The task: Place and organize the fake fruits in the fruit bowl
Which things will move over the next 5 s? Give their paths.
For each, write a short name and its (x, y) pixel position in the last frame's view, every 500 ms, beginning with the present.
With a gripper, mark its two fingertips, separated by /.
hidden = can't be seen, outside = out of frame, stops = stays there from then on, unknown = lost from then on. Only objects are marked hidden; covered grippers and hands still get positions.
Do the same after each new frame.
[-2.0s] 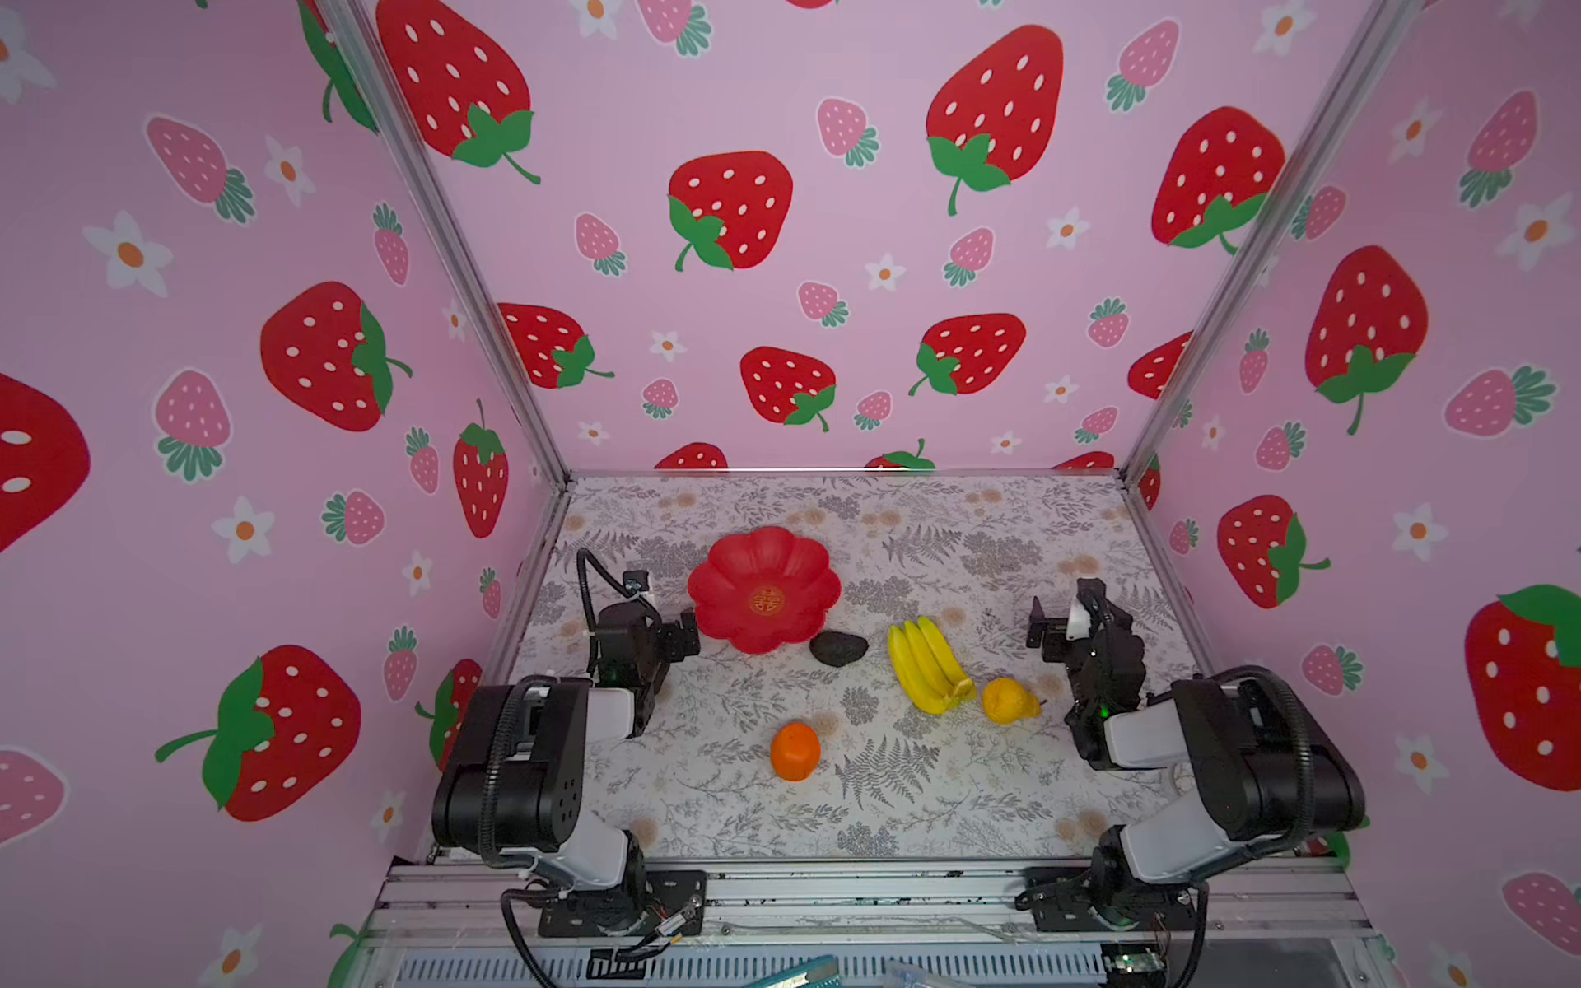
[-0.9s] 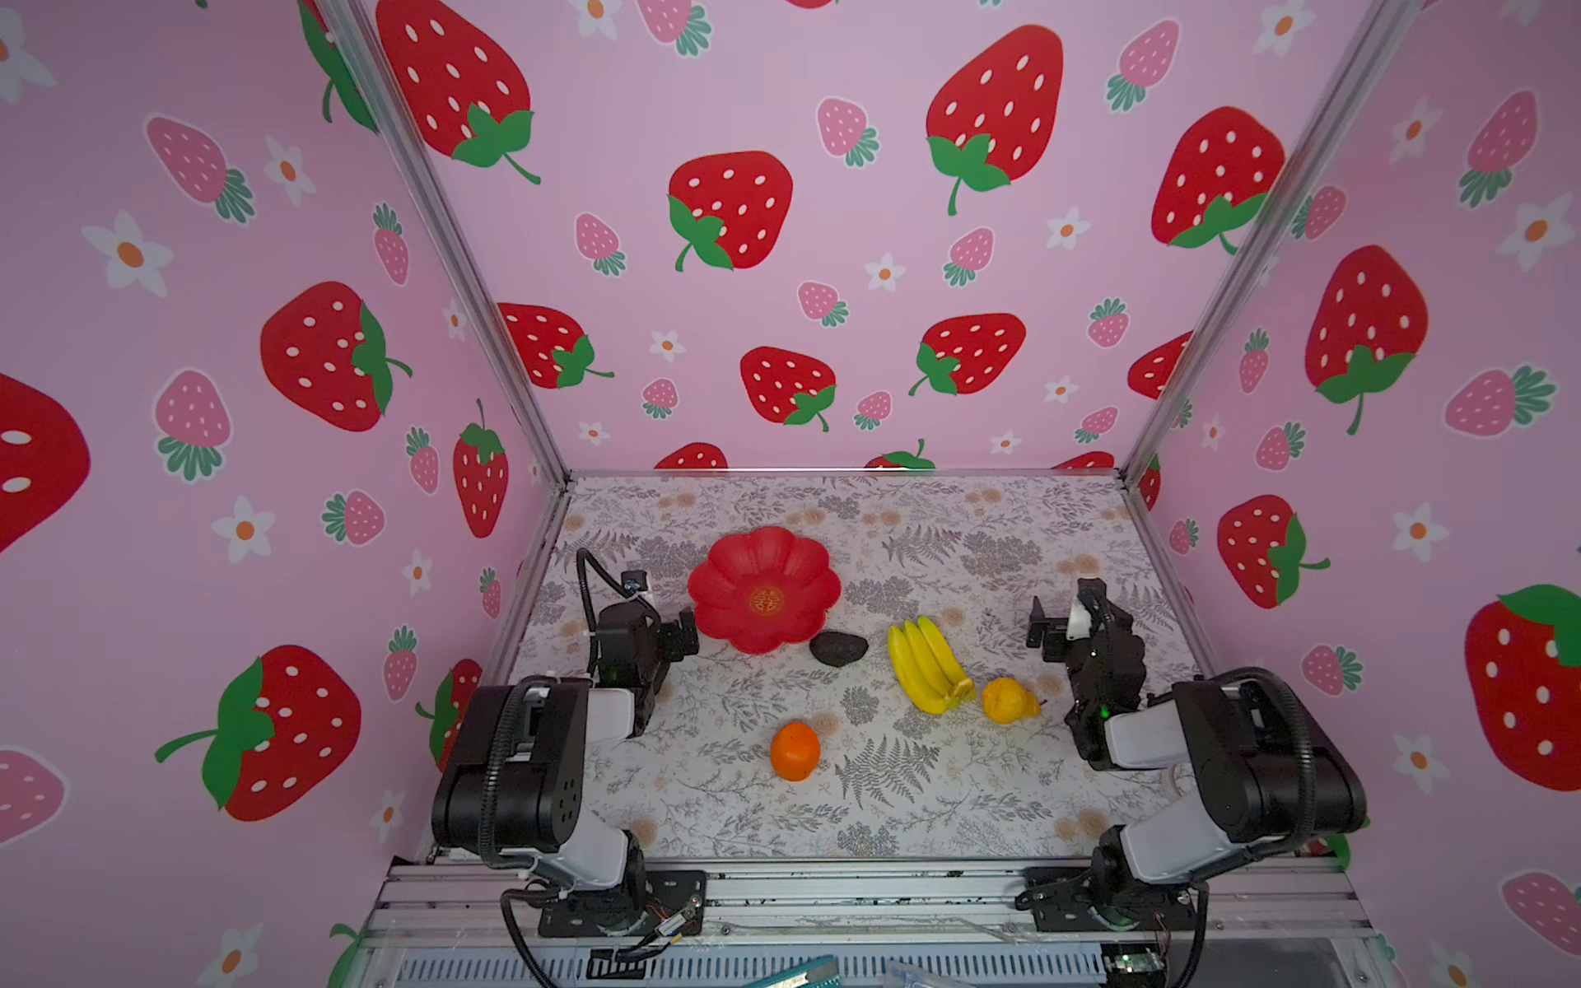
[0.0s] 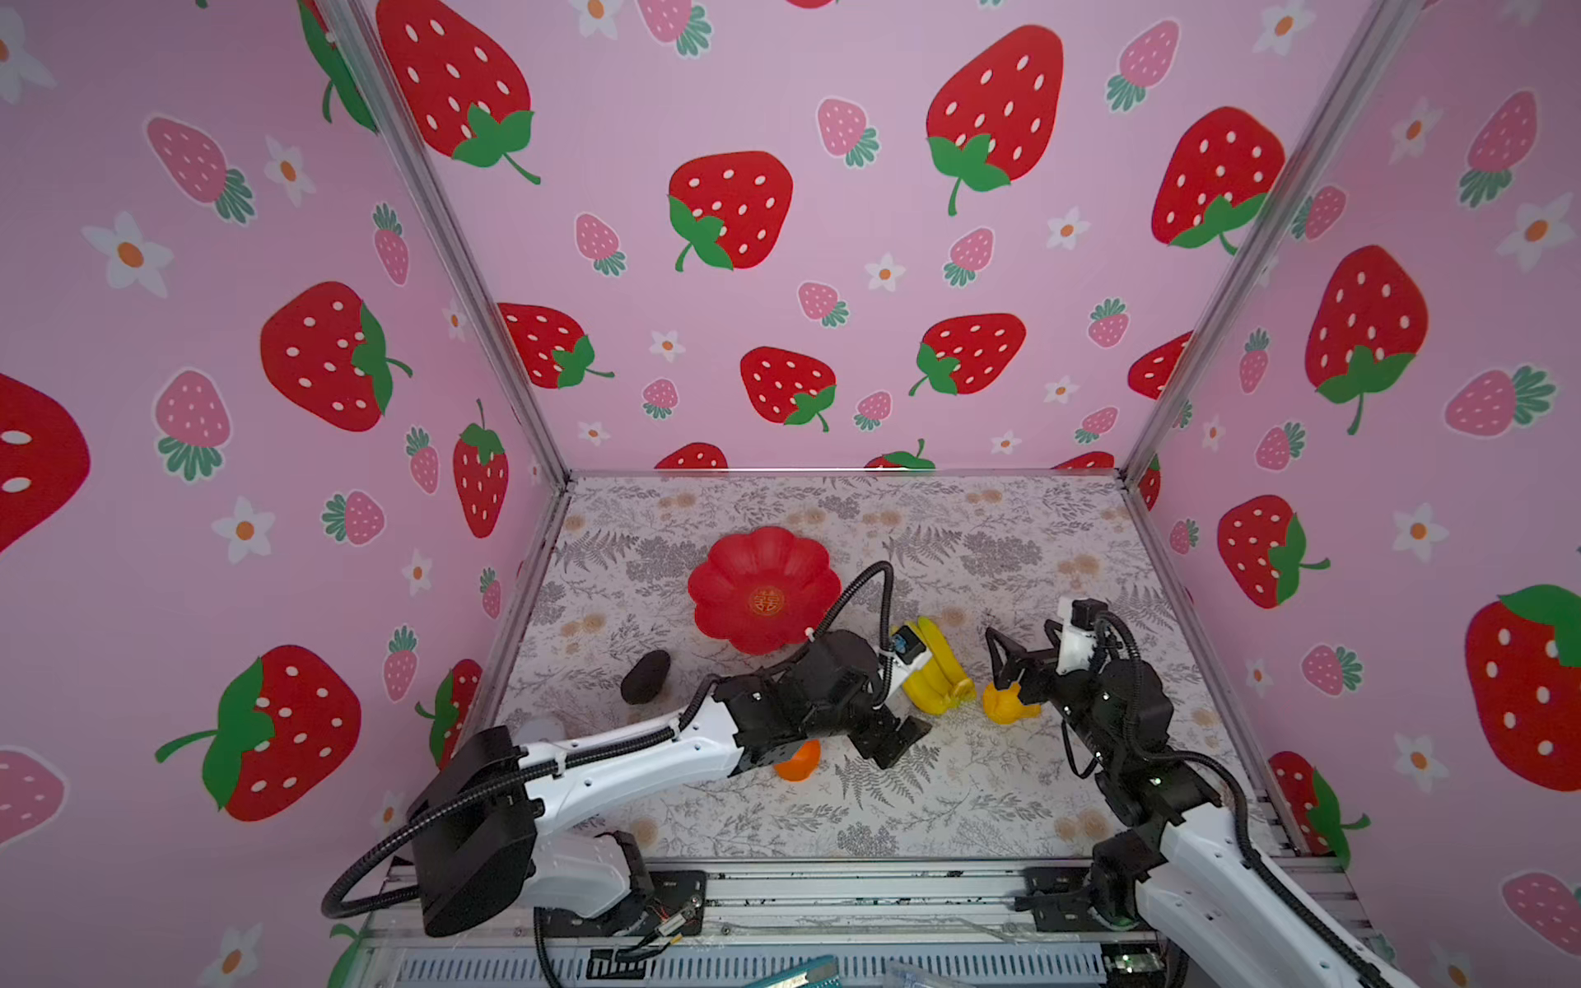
yellow banana bunch: (926, 664) (926, 664) (926, 662) (926, 660) (914, 621) (816, 556) (762, 575) (756, 587) stops
robot's left gripper: (886, 677)/(926, 726) (917, 703)/(944, 748) (942, 677)/(967, 716) (941, 687)/(953, 706) (945, 668)/(950, 676) (856, 574)/(863, 580) (794, 587)/(801, 591) (794, 591)/(802, 594) (784, 597)/(802, 605) (783, 578)/(813, 590) (788, 672)/(825, 687)
robot's right gripper: (989, 631)/(1045, 625) (990, 663)/(1040, 665) (996, 665)/(1046, 667) (994, 666)/(1044, 669) (996, 664)/(1045, 667) (958, 659)/(997, 647) (878, 626)/(913, 597) (885, 656)/(921, 616) (885, 654)/(921, 613) (885, 654)/(921, 613) (877, 666)/(908, 618)

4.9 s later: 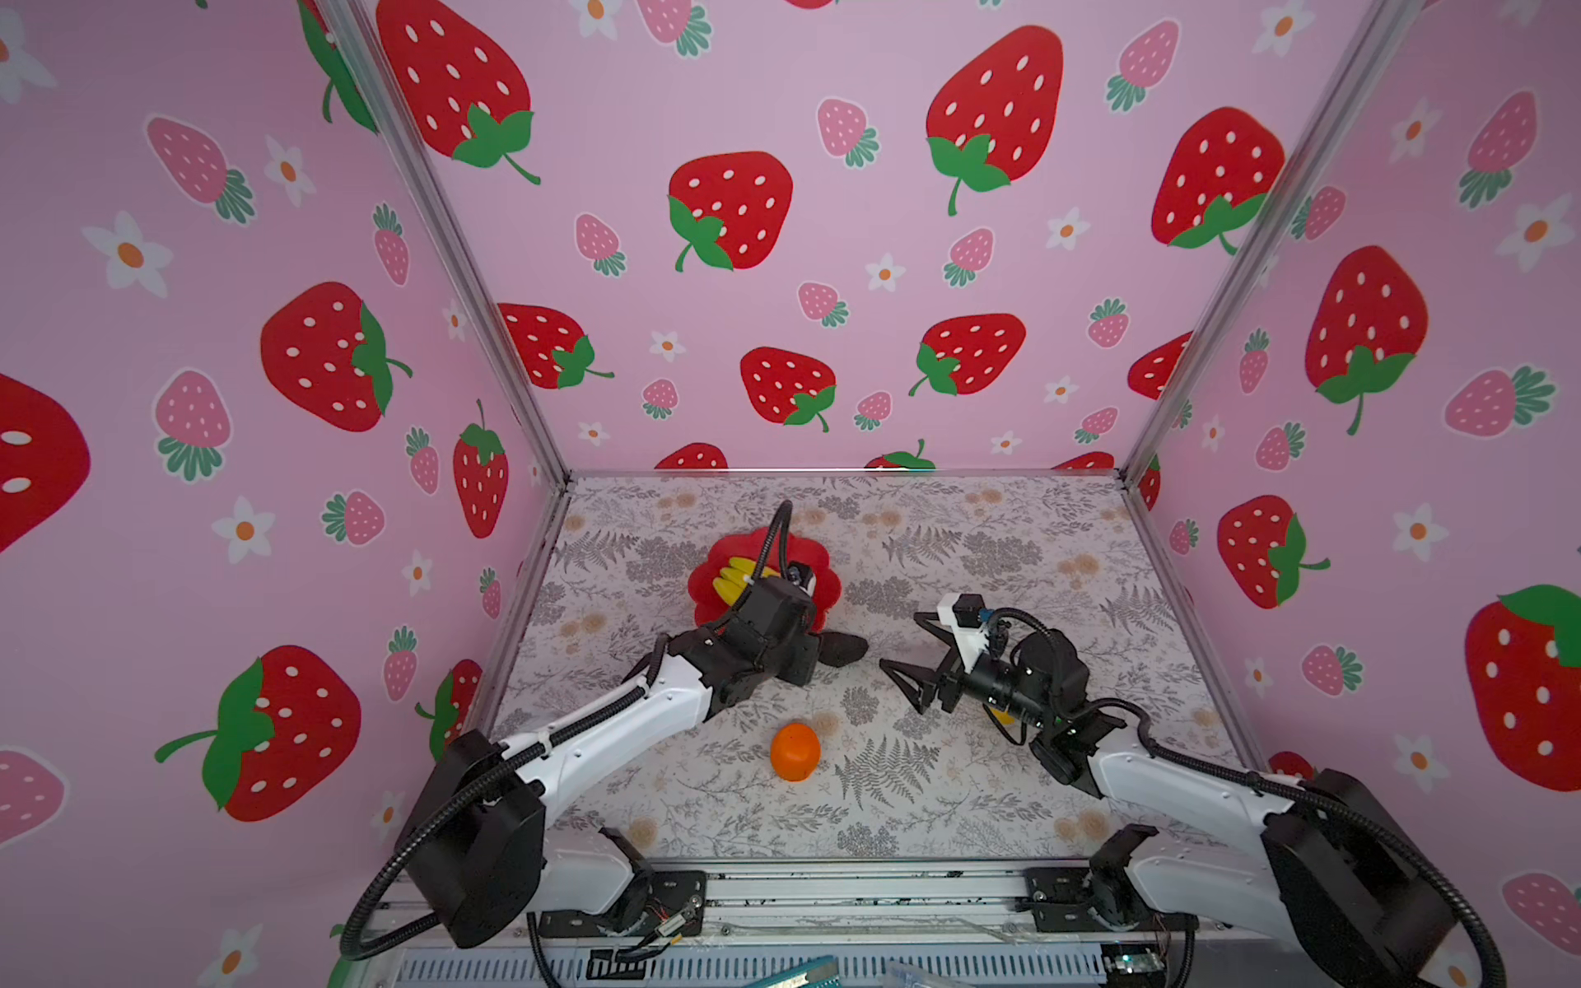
orange: (793, 748) (793, 748) hidden (771, 697) (753, 639) (749, 592) (761, 578) (773, 563) stops
robot's left gripper: (781, 634)/(816, 647) (768, 731)/(808, 745) (757, 741)/(808, 757) (764, 730)/(805, 740) (725, 647)/(755, 632) (742, 558)/(766, 541) (763, 544)/(785, 528) (762, 559)/(795, 544) (754, 525)/(800, 516) (839, 593)/(892, 614) (933, 682)/(970, 719)
robot's right gripper: (880, 662)/(913, 618) (891, 700)/(918, 649) (890, 703)/(916, 653) (889, 702)/(915, 653) (871, 670)/(898, 627) (861, 656)/(891, 617) (866, 659)/(895, 620) (865, 656)/(894, 617) (875, 645)/(905, 611) (934, 652)/(969, 632) (966, 689)/(998, 673)

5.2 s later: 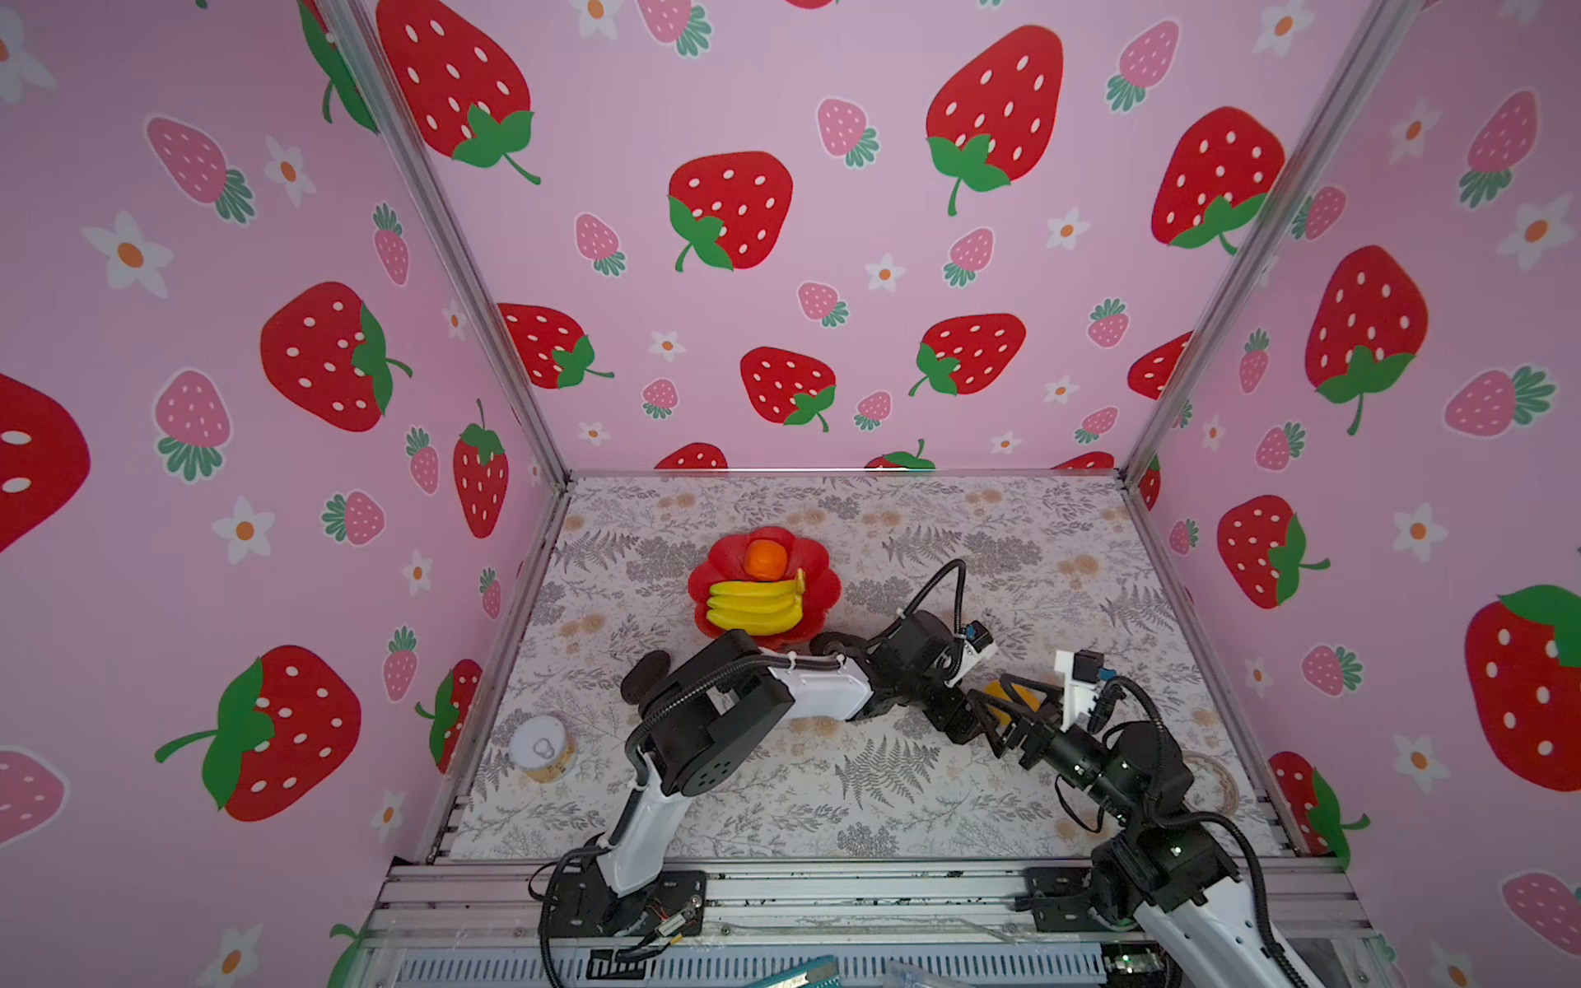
yellow pear: (1010, 699) (1010, 699) (1015, 699) (989, 654) (896, 576) (776, 548) hidden hidden hidden (736, 561) (736, 561)
robot's left gripper: (963, 684)/(997, 724) (984, 685)/(1017, 726) (1003, 685)/(1029, 717) (980, 657)/(1005, 684) (878, 556)/(911, 574) (742, 551)/(778, 554) (713, 564)/(747, 562) (714, 553)/(748, 551) (709, 553)/(756, 550) (678, 569)/(731, 559) (654, 624)/(710, 625)
robot's right gripper: (969, 693)/(1001, 679) (972, 692)/(1004, 677) (972, 694)/(1005, 680) (971, 694)/(1006, 679) (940, 663)/(977, 646) (904, 634)/(935, 612) (903, 652)/(934, 626) (903, 649)/(933, 622) (903, 649)/(933, 622) (895, 660)/(923, 627) (892, 687)/(914, 641)

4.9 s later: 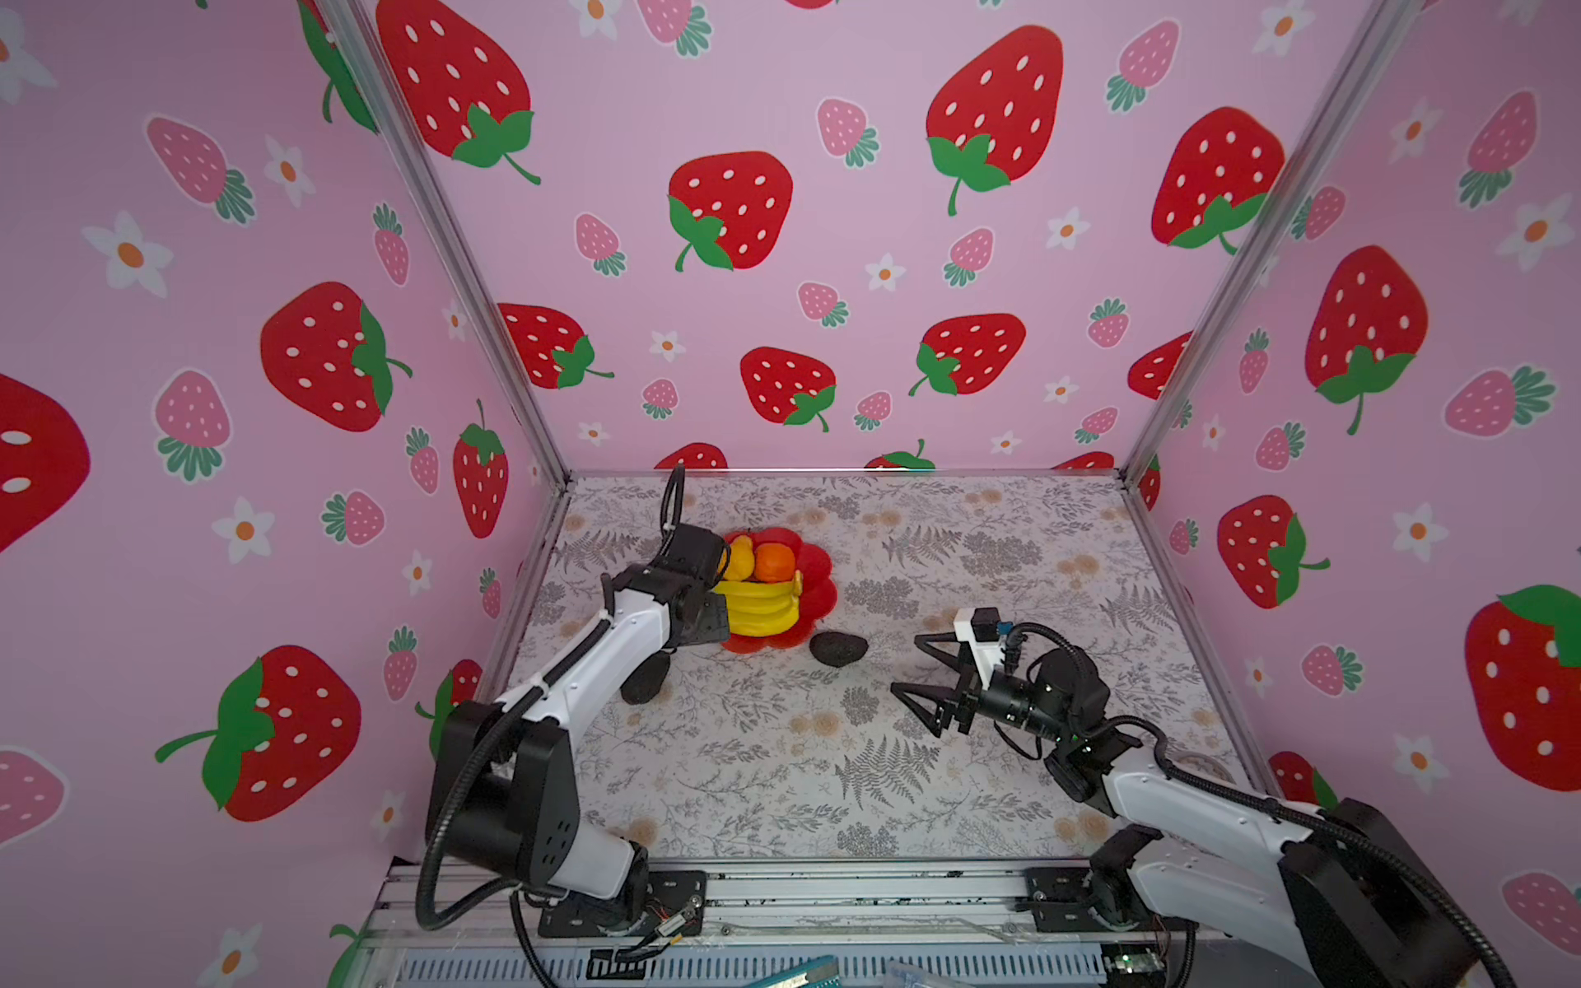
dark avocado: (645, 677) (645, 677) (645, 677) (645, 677) (649, 677) (700, 622) (759, 561) (798, 547) (807, 562) hidden (805, 566)
robot's left gripper: (652, 632)/(709, 625) (627, 653)/(678, 675) (618, 690)/(667, 708) (629, 692)/(666, 705) (632, 680)/(674, 691) (642, 666)/(670, 671) (755, 555)/(781, 565) (789, 542)/(813, 551) (798, 550)/(828, 561) (814, 540)/(849, 561) (833, 636)/(851, 673)
robot's right gripper: (892, 686)/(914, 641) (893, 687)/(915, 640) (892, 689)/(914, 643) (892, 688)/(915, 643) (892, 688)/(915, 643) (893, 685)/(918, 640) (925, 658)/(957, 632) (928, 655)/(960, 628) stops

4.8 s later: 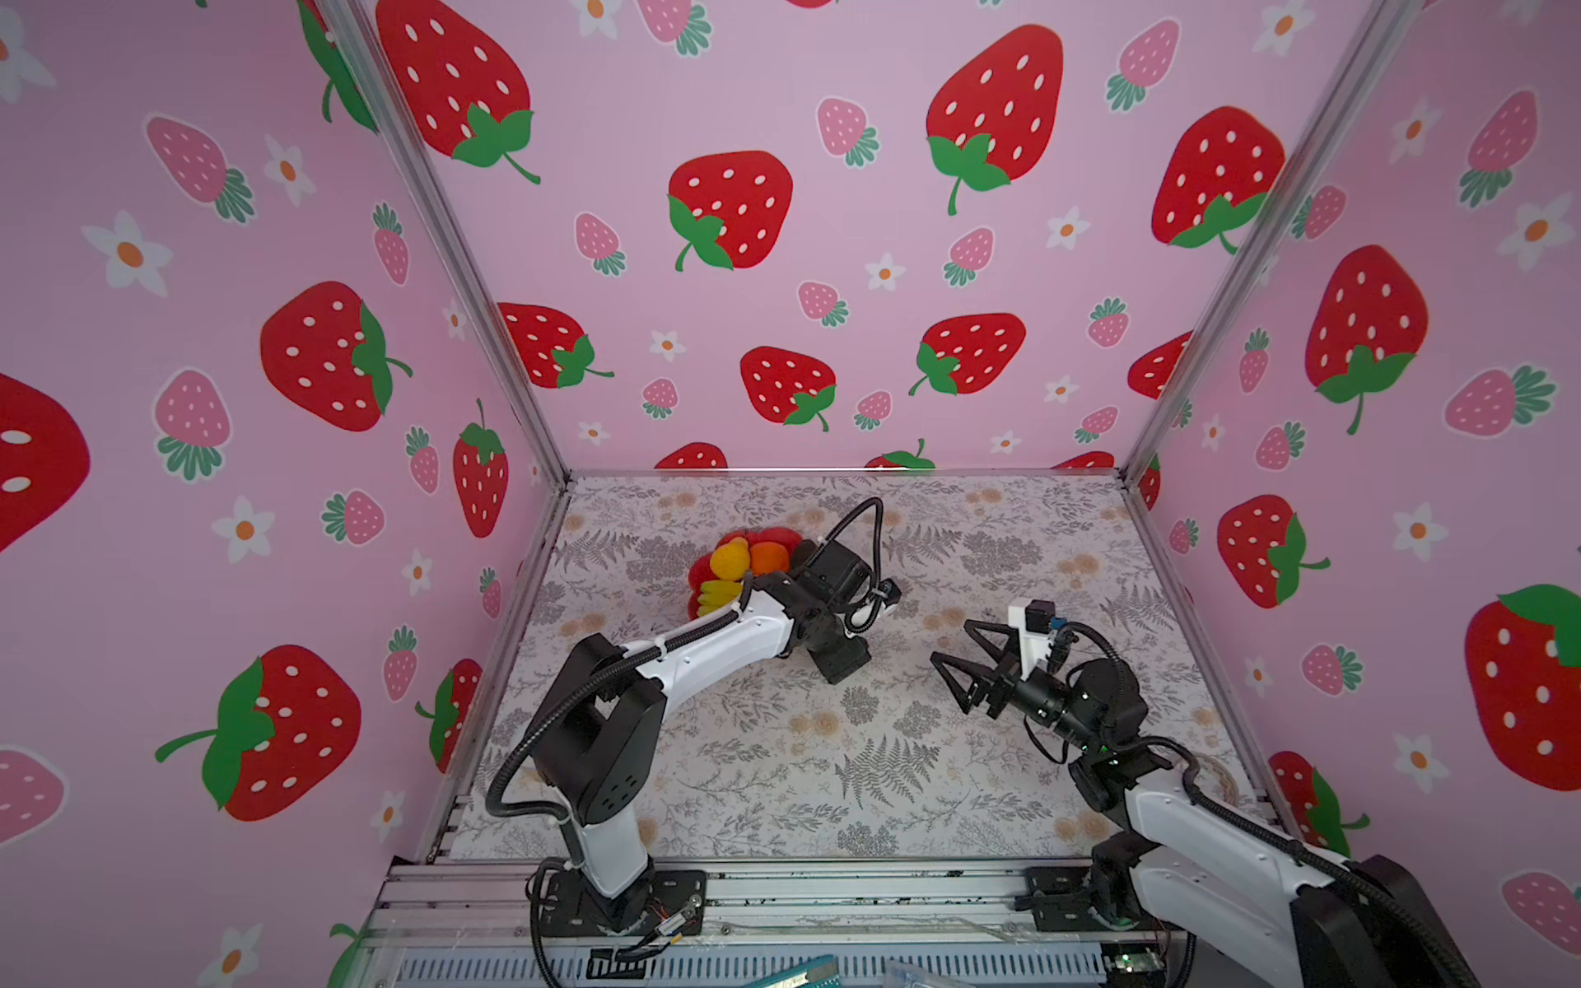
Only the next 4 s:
robot's left gripper: (833, 627)/(856, 664) (838, 631)/(853, 669) (841, 633)/(853, 661) (766, 580)/(794, 596) (741, 613)/(772, 620) (733, 608)/(776, 617) (659, 604)/(722, 606) (613, 637)/(673, 629) (613, 617)/(672, 607)
robot's right gripper: (934, 654)/(965, 625) (939, 664)/(971, 634) (939, 664)/(970, 634) (937, 666)/(968, 636) (937, 666)/(968, 635) (935, 667)/(966, 638) (955, 649)/(992, 628) (1051, 618)/(1109, 634) (1057, 631)/(1124, 639)

